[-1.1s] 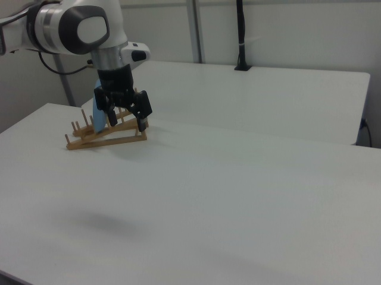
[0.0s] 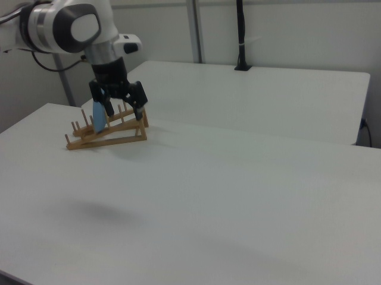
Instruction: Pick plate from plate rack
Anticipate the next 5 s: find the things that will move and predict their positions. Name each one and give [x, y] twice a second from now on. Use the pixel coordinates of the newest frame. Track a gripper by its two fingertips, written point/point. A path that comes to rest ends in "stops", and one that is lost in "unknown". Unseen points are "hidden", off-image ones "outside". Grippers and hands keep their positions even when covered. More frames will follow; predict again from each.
gripper: [140, 120]/[114, 116] [125, 98]/[104, 96] [108, 96]/[91, 97] [96, 99]/[84, 101] [96, 102]/[86, 103] [101, 104]/[94, 105] [103, 104]/[98, 104] [99, 101]/[94, 102] [97, 99]/[95, 99] [98, 99]/[97, 99] [99, 100]/[98, 100]

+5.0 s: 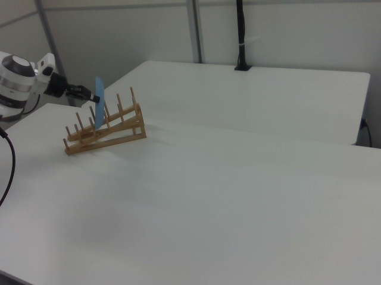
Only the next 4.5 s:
blue plate: [99, 103] [97, 94] [99, 95] [103, 100] [107, 106] [107, 134] [105, 171] [104, 205] stops
gripper: [99, 100]/[98, 100] [97, 92]/[97, 92] [98, 81]/[98, 81] [114, 87]/[114, 87] [124, 96]/[123, 96] [129, 137]/[127, 137] [126, 182]/[124, 182] [137, 193]/[135, 193] [148, 177]/[125, 180] [138, 131]/[113, 128]

